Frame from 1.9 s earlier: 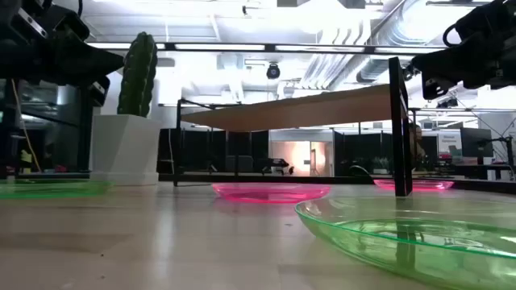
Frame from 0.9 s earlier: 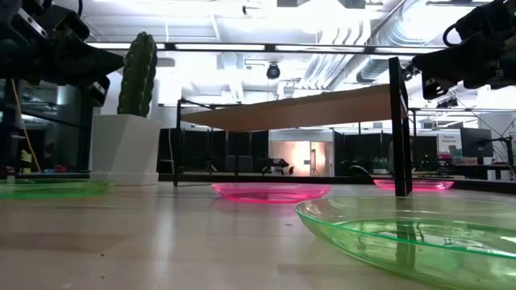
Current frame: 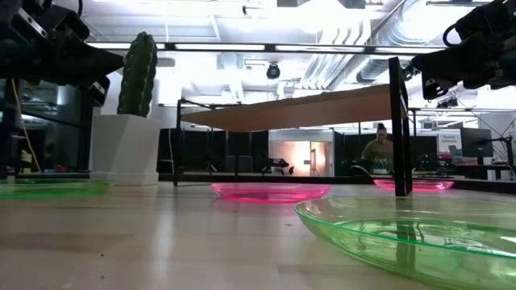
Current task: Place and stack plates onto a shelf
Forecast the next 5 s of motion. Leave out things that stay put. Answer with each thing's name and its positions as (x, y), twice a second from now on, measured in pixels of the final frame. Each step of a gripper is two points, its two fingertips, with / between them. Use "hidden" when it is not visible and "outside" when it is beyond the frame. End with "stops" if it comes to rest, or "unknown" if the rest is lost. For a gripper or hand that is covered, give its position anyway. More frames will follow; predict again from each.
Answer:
robot's right gripper: (416, 60)/(416, 60) (416, 60)/(416, 60) (416, 60)/(416, 60) (416, 60)/(416, 60) (416, 60)/(416, 60) (416, 60)/(416, 60) (416, 60)/(416, 60) (416, 60)/(416, 60) (415, 60)/(415, 60) (416, 60)/(416, 60) outside

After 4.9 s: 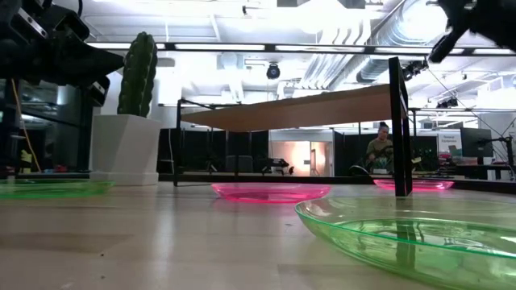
pink translucent plate: (414, 184) (414, 184) (414, 184) (414, 184) (414, 184) (412, 183) (403, 179) (399, 183) (398, 184) stops
robot's right gripper: outside (388, 15)/(388, 16) (396, 104)/(412, 107) (434, 158)/(457, 159) (430, 183)/(452, 190) (442, 190)/(451, 192) (436, 176)/(436, 176) (427, 144)/(427, 144) (433, 157)/(434, 157) (425, 171)/(441, 177) (417, 184)/(433, 191)

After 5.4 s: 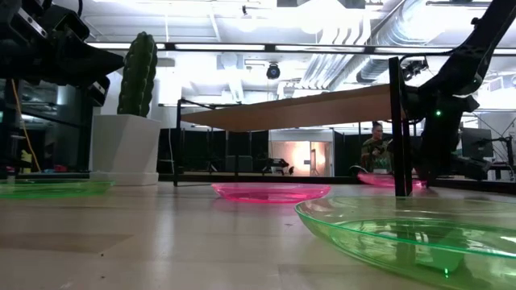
pink translucent plate: (392, 181) (386, 172) (387, 156) (385, 143) hidden hidden hidden hidden (337, 94) stops
robot's right gripper: (421, 187)/(422, 188) (414, 154)/(414, 154) (414, 134)/(414, 134) (410, 112)/(410, 112) (372, 62)/(372, 62) (363, 42)/(363, 42) (350, 92)/(350, 92) (366, 119)/(366, 119) (359, 115)/(359, 115) (360, 102)/(360, 102) (343, 45)/(343, 45)

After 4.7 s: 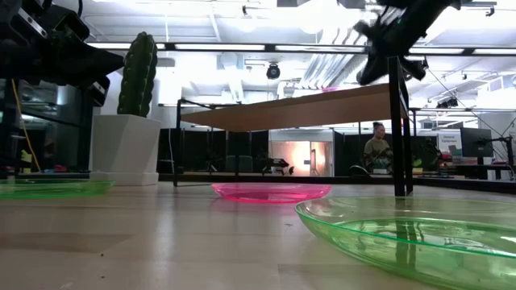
green translucent plate: (48, 188) (48, 188) (48, 188) (48, 188) (48, 188) (48, 188) (50, 188) (70, 149) (183, 59) (221, 55) (235, 75)
robot's left gripper: (123, 62)/(123, 62) (123, 62)/(123, 62) (130, 29)/(130, 28) outside (102, 93)/(108, 73) (56, 171)/(71, 169) (62, 195)/(73, 198) (90, 133)/(90, 133) outside (232, 55)/(232, 55) (237, 81)/(237, 81)
robot's right gripper: (358, 81)/(358, 81) (336, 29)/(336, 29) (336, 10)/(336, 10) (336, 6)/(336, 6) (343, 20)/(343, 20) (346, 25)/(346, 25) (347, 25)/(347, 25) (347, 25)/(347, 25) (346, 24)/(346, 24) (341, 18)/(341, 18) (339, 15)/(339, 15)

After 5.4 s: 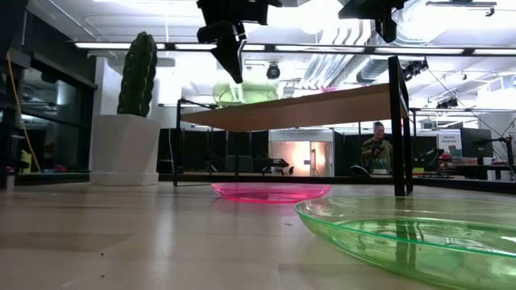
green translucent plate: (246, 91) (244, 97) (242, 103) stops
pink translucent plate: (271, 193) (271, 193) (271, 193) (271, 193) (271, 193) (271, 193) (271, 193) (271, 193) (271, 193) (271, 193) (253, 187)
robot's left gripper: (238, 82)/(237, 83) (232, 75)/(232, 75) (263, 5)/outside outside outside outside outside (224, 120)/(231, 110) (194, 156)/(210, 152) (212, 182)/(229, 174) (221, 189)/(223, 188)
robot's right gripper: (339, 15)/(339, 15) (339, 14)/(339, 14) (358, 13)/(358, 13) outside outside outside outside outside outside outside outside

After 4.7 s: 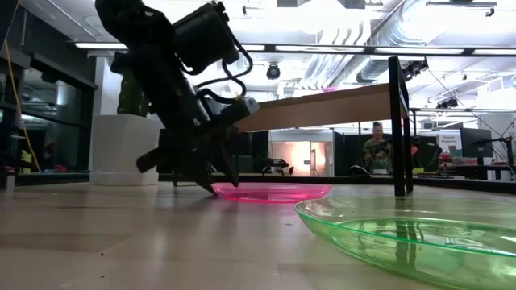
pink translucent plate: (271, 193) (240, 183) (237, 22) (316, 26) (342, 73) (338, 86) (338, 88) stops
robot's left gripper: (215, 198)/(233, 191) (205, 168)/(205, 168) (214, 4)/(214, 4) (297, 37)/(297, 37) (310, 74)/(310, 74) (304, 79)/(309, 75) (304, 79)/(316, 69) (304, 72)/(315, 61) outside outside outside

